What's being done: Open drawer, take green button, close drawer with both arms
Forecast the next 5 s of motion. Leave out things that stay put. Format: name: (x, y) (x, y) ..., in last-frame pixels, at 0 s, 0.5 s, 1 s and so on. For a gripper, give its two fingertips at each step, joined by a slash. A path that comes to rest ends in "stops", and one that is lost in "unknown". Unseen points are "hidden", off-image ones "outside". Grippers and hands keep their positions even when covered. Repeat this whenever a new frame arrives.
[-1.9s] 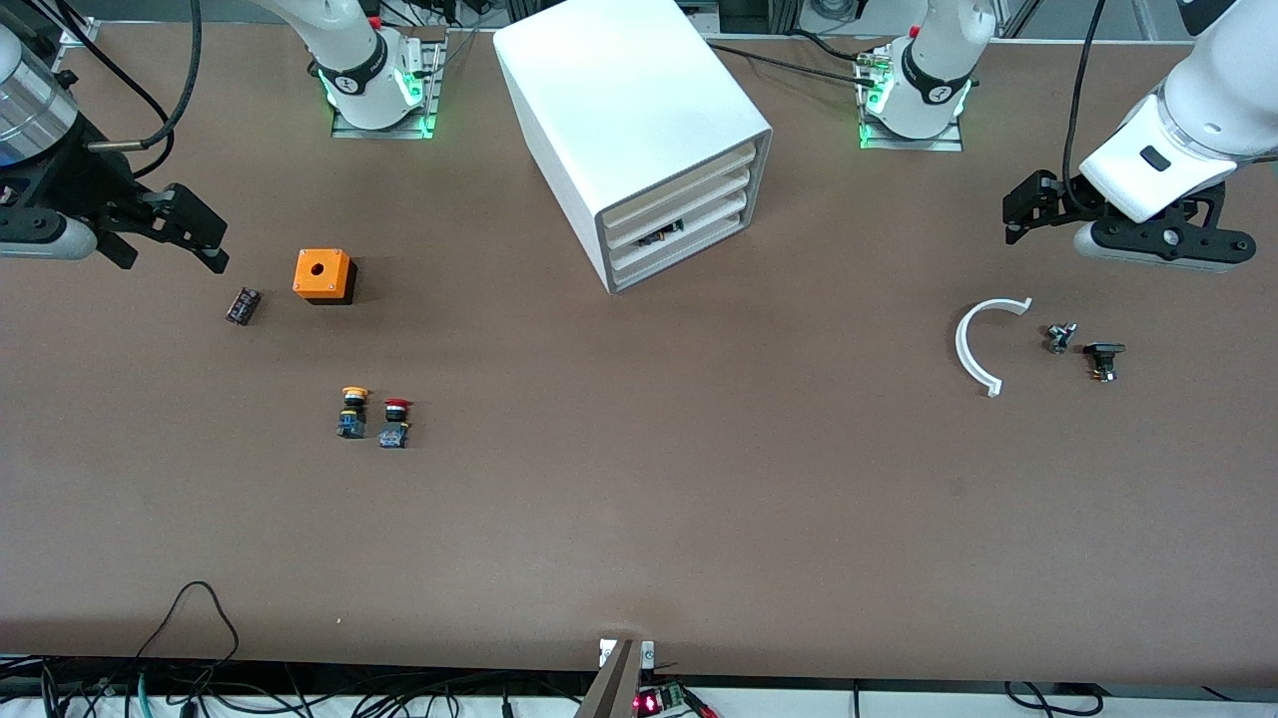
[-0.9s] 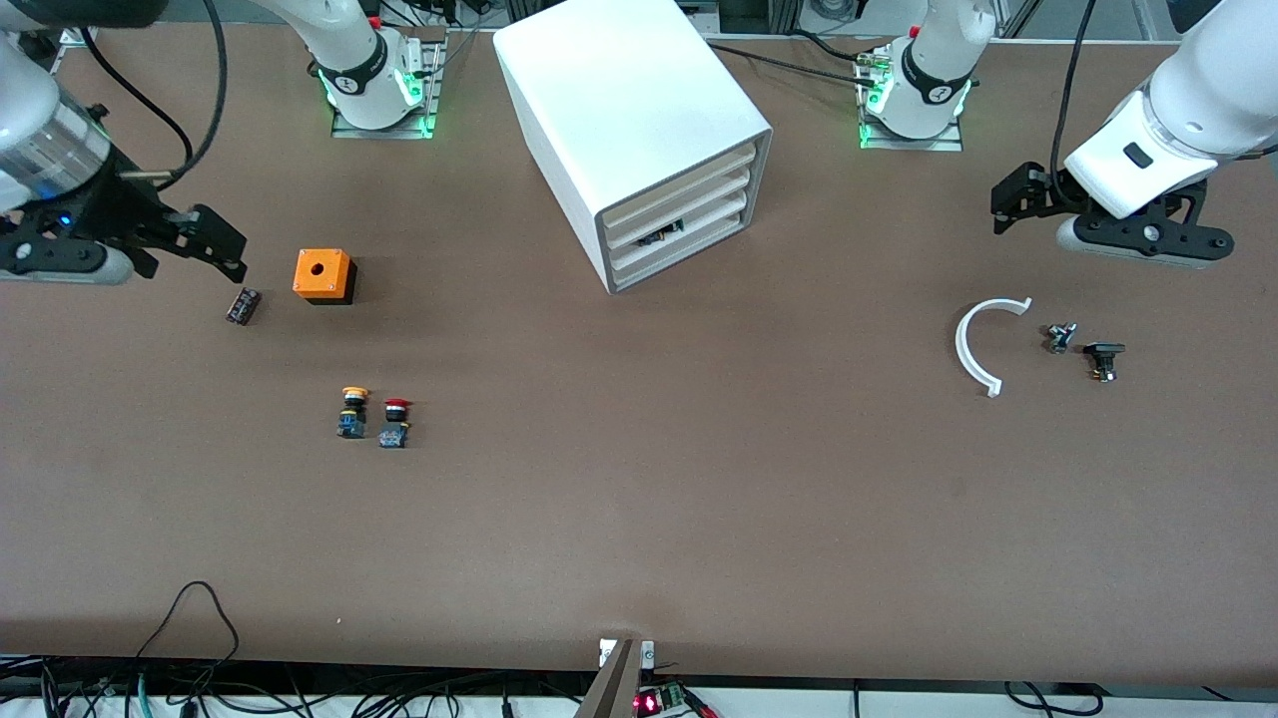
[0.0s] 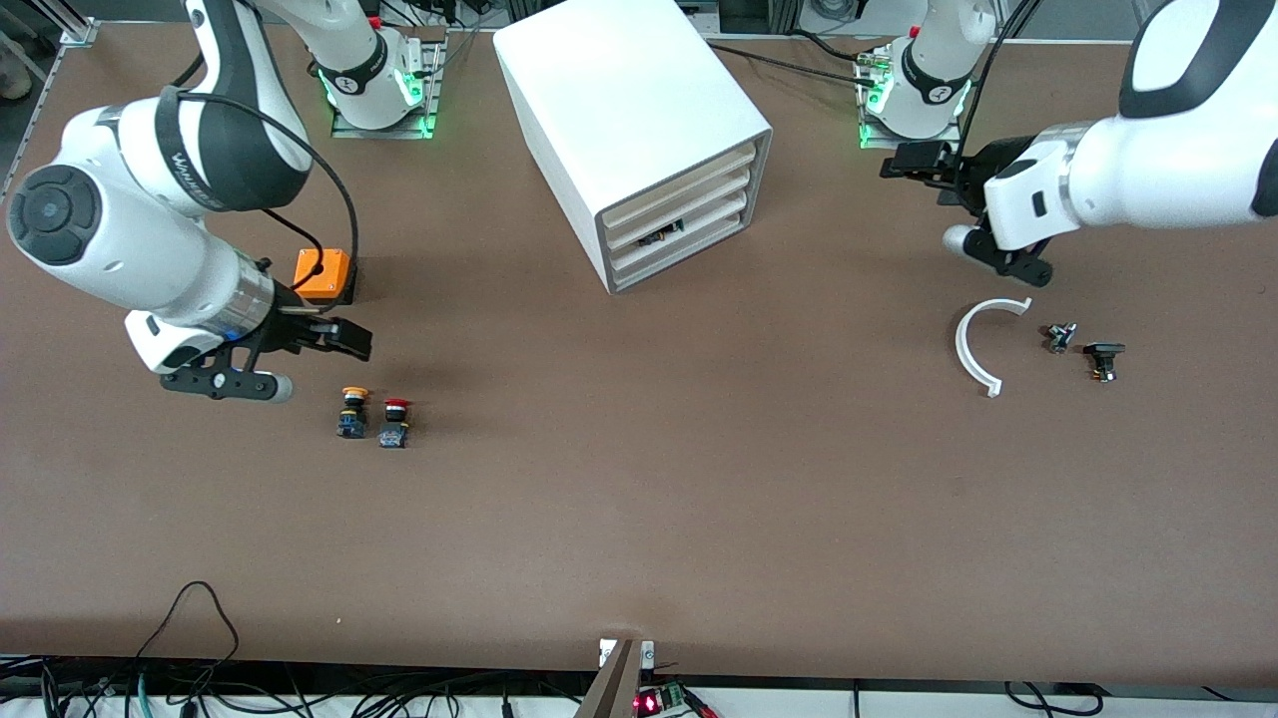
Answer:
green push button: (661, 233) (661, 233) (661, 233) (661, 233) (661, 233) (661, 233) (661, 233) (661, 233) (665, 239) (684, 266) (711, 307)
white drawer: (657, 195) (657, 195) (657, 195) (657, 195) (657, 195) (657, 195) (657, 195) (657, 195) (661, 201) (680, 228) (705, 267)
robot's left gripper: (886, 169)/(939, 194) (831, 192)/(859, 227) (780, 218)/(791, 255) (756, 218)/(760, 253) (730, 218)/(734, 251) (720, 211)/(723, 237) (712, 206)/(714, 225) (712, 215)/(712, 220) (712, 216)/(713, 221) (742, 259)/(743, 264) (763, 296)/(765, 303)
robot's right gripper: (299, 347)/(362, 354) (353, 357)/(414, 376) (403, 357)/(460, 389) (452, 353)/(502, 394) (485, 351)/(525, 400) (496, 350)/(535, 400) (500, 349)/(539, 399) (534, 333)/(576, 380) (553, 322)/(595, 369) (558, 318)/(599, 366) (590, 301)/(633, 346)

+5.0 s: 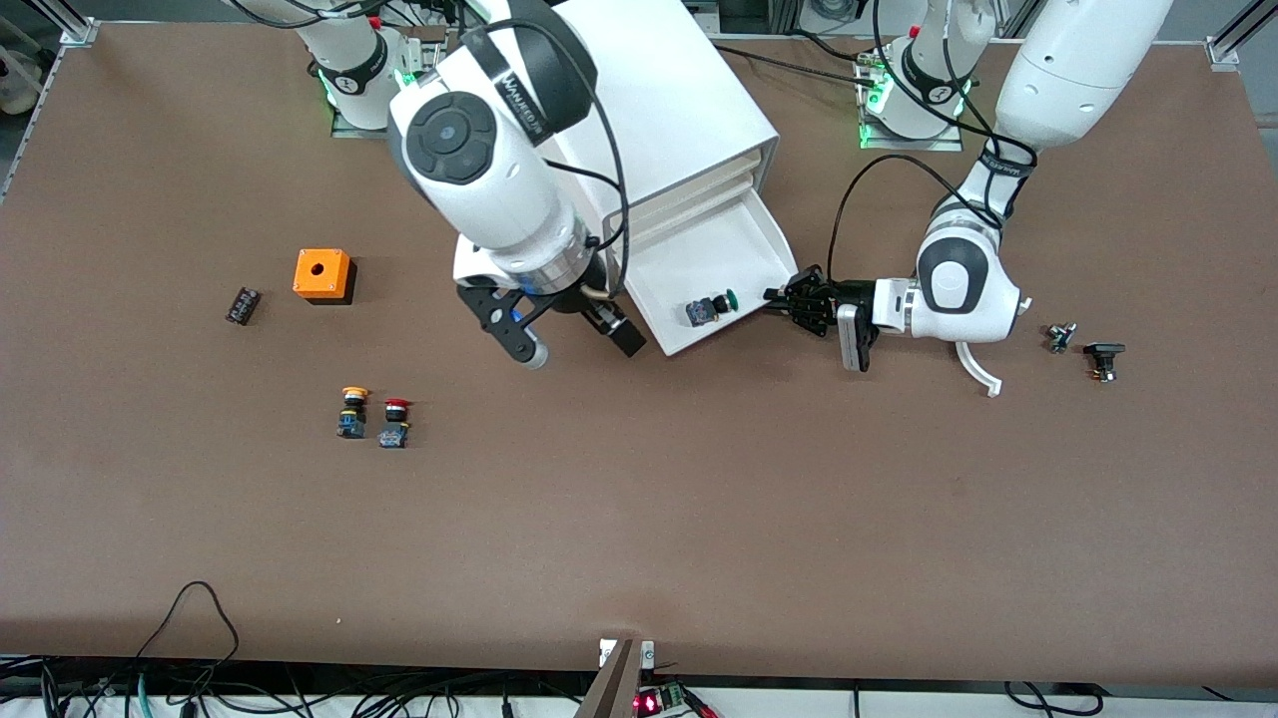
green push button: (711, 307) (711, 307) (711, 307) (711, 307) (710, 307) (700, 311) (651, 341) (551, 384) (488, 410) (469, 417) (450, 424)
robot's left gripper: (763, 295)/(765, 302) (771, 291)/(779, 323) (806, 271)/(824, 311) (852, 259)/(893, 288) (856, 266)/(909, 281) (900, 287)/(964, 298) (892, 347)/(956, 349) (793, 372)/(849, 357) (749, 360)/(799, 340) (719, 336)/(766, 314) (715, 324)/(761, 303)
robot's right gripper: (586, 303)/(630, 348) (651, 286)/(689, 331) (684, 288)/(713, 333) (687, 284)/(716, 326) (693, 295)/(710, 318) (690, 301)/(704, 318) (643, 342)/(663, 357) (524, 402)/(550, 409) (454, 429)/(480, 429) (428, 436)/(451, 436) (427, 432)/(450, 432)

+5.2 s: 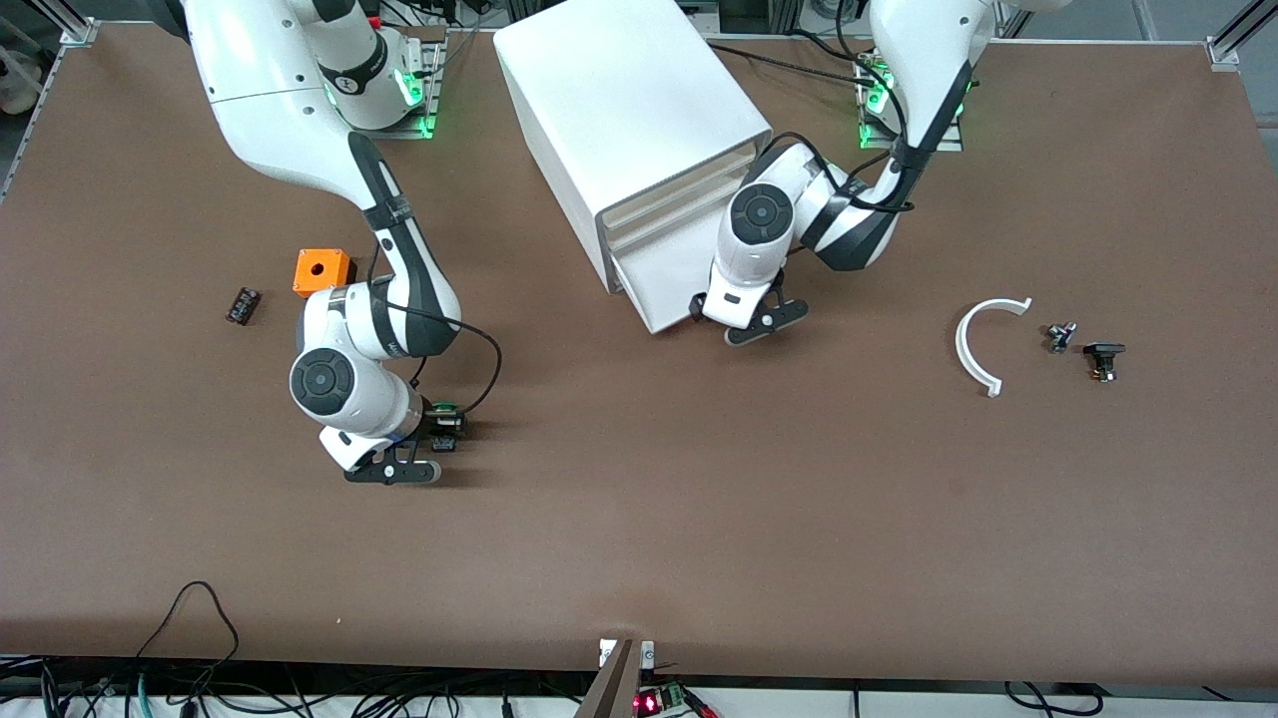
white drawer: (691, 247) (678, 227) (664, 207) (657, 195) stops
robot's left gripper: (708, 315)/(754, 295) (685, 289)/(732, 271) (669, 271)/(714, 251) (662, 263)/(708, 243) (659, 256)/(705, 237) (681, 262)/(730, 242) (742, 289)/(801, 280) (861, 316)/(932, 328) (989, 296)/(1070, 308) (1037, 271)/(1117, 288) (1037, 250)/(1120, 258)
robot's right gripper: (421, 433)/(453, 433) (380, 444)/(436, 444) (295, 420)/(358, 418) (230, 389)/(297, 388) (155, 335)/(227, 333) (133, 267)/(212, 264) (129, 257)/(208, 254) (125, 260)/(205, 258) (122, 265)/(203, 263) (111, 262)/(194, 261) (112, 261)/(195, 261)

